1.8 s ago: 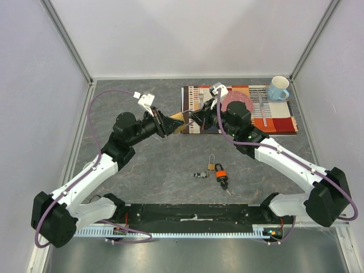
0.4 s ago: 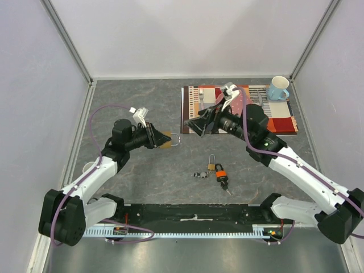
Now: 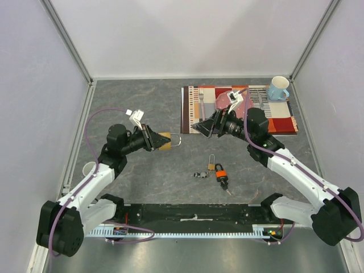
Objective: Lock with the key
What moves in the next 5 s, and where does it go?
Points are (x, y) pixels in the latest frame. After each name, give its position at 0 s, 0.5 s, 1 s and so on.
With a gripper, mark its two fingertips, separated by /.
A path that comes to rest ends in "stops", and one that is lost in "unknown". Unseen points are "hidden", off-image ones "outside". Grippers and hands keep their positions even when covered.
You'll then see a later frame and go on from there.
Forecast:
large brass padlock: (169, 140) (170, 138) (167, 137) (166, 137) (165, 137) (167, 137) (177, 136) (182, 131) (181, 132) stops
robot's left gripper: (169, 139)/(170, 139) (170, 136)/(170, 136) (167, 133)/(167, 134) (167, 134)/(167, 134) (166, 134)/(166, 134) (167, 135)/(168, 136) (161, 128)/(166, 131) (166, 137)/(166, 144) (170, 140)/(170, 144) stops
robot's right gripper: (193, 125)/(204, 121) (190, 127)/(197, 127) (172, 137)/(176, 137) (169, 133)/(170, 132) (168, 131)/(168, 131) (170, 133)/(170, 133) (182, 129)/(182, 129) (187, 124)/(187, 124) (185, 126)/(185, 126) stops

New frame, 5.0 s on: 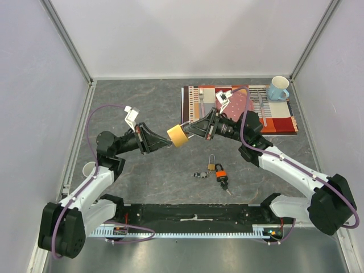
large brass padlock: (181, 134) (190, 126) (196, 125) (191, 139) (175, 154) (161, 163) (156, 163) stops
small silver key: (169, 141) (169, 147) (172, 144) (165, 145) (152, 152) (147, 156) (147, 160) (146, 162) stops
robot's left gripper: (171, 142)/(171, 142) (170, 147)/(170, 147) (170, 146)/(170, 146) (163, 148)/(163, 148) (151, 155)/(151, 155) (146, 160)/(146, 160) (146, 161)/(146, 161) (145, 161)/(145, 161) (144, 162)/(144, 162) (144, 165)/(144, 165) (144, 165)/(145, 165)
robot's right gripper: (185, 127)/(185, 126) (194, 120)/(194, 120) (200, 119)/(200, 119) (193, 133)/(193, 133) (174, 152)/(174, 152) (157, 158)/(157, 158) (153, 158)/(157, 156) (152, 152)/(163, 145) (162, 136)/(175, 129) (165, 136)/(177, 130) (168, 137)/(180, 131)

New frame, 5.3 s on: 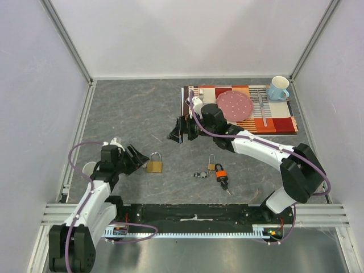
key with panda keychain: (202, 175) (202, 175) (202, 175) (202, 175) (202, 175) (202, 175) (202, 175) (202, 175) (202, 175) (192, 170) (182, 165)
robot's left gripper: (139, 166)/(148, 158) (138, 163)/(149, 155) (142, 160)/(152, 153) (164, 156)/(177, 154) (190, 165)/(206, 169) (199, 167)/(214, 172) (205, 166)/(219, 172) (204, 165)/(216, 169) (208, 165)/(215, 168) (205, 165)/(209, 167) (188, 152)/(193, 154)
robot's right gripper: (168, 136)/(181, 130) (169, 136)/(181, 131) (187, 137)/(199, 135) (211, 133)/(221, 134) (225, 134)/(235, 138) (225, 136)/(236, 139) (225, 137)/(236, 140) (225, 137)/(236, 140) (226, 136)/(237, 139) (226, 137)/(236, 140) (216, 141)/(226, 143)

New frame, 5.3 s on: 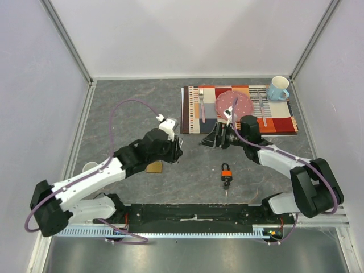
robot's left gripper: (177, 150)/(182, 152) (179, 150)/(183, 152) (179, 150)/(183, 152) (178, 149)/(183, 152) (179, 149)/(184, 151) (174, 145)/(189, 153) (177, 147)/(188, 153) (183, 151)/(185, 152) (183, 152)/(183, 152) (179, 153)/(179, 153) (180, 158)/(180, 158)
robot's right gripper: (199, 143)/(208, 143) (182, 137)/(185, 135) (179, 140)/(179, 139) (180, 143)/(180, 142) (180, 142)/(180, 142) (182, 141)/(182, 141) (182, 140)/(182, 140) (183, 139)/(183, 139) (182, 139)/(183, 138) (184, 140)/(190, 137) (185, 144)/(189, 139)

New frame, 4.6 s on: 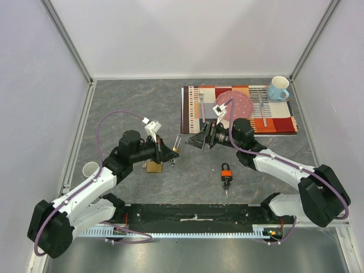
small long-shackle brass padlock: (177, 146) (180, 149) (181, 151) (181, 152) (181, 151) (181, 151) (181, 151) (180, 151) (179, 151) stops
key with panda keychain: (173, 162) (175, 166) (176, 167) (176, 168) (176, 168) (176, 169) (177, 168) (177, 168) (177, 167) (176, 166) (175, 164)
robot's left gripper: (178, 154)/(178, 154) (180, 158)/(180, 158) (181, 161)/(181, 161) (181, 160)/(181, 160) (182, 160)/(182, 160) (182, 161)/(182, 161) (182, 160)/(182, 160) (182, 159)/(182, 159) (182, 159)/(182, 159) (182, 157)/(182, 157) (182, 155)/(182, 155)
robot's right gripper: (185, 141)/(192, 137) (185, 145)/(188, 140) (179, 151)/(180, 147) (178, 150)/(178, 148) (178, 147)/(179, 147) (179, 146)/(179, 146) (177, 147)/(177, 147) stops

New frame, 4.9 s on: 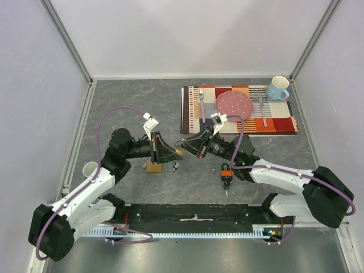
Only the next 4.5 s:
small long-shackle brass padlock: (179, 149) (176, 143) (177, 144) (182, 140) (184, 138) (183, 138) (182, 138) (182, 139) (184, 138) (185, 136)
key with panda keychain: (176, 165) (174, 159) (177, 159) (181, 154) (182, 152) (182, 152) (181, 154) (180, 157) (179, 167) (180, 175)
robot's left gripper: (182, 155)/(182, 155) (180, 150)/(180, 150) (175, 144)/(177, 152) (174, 144)/(178, 153) (177, 143)/(180, 154) (183, 146)/(184, 157) (187, 154)/(187, 159) (186, 156)/(186, 159) (184, 165)/(185, 167) (185, 173)/(185, 176)
robot's right gripper: (176, 145)/(176, 145) (171, 138)/(171, 138) (172, 136)/(172, 136) (179, 130)/(180, 130) (178, 131)/(179, 131) (178, 130)/(178, 130) (177, 130)/(177, 130) (178, 131)/(178, 131) (177, 135)/(177, 135) (181, 129)/(181, 129)

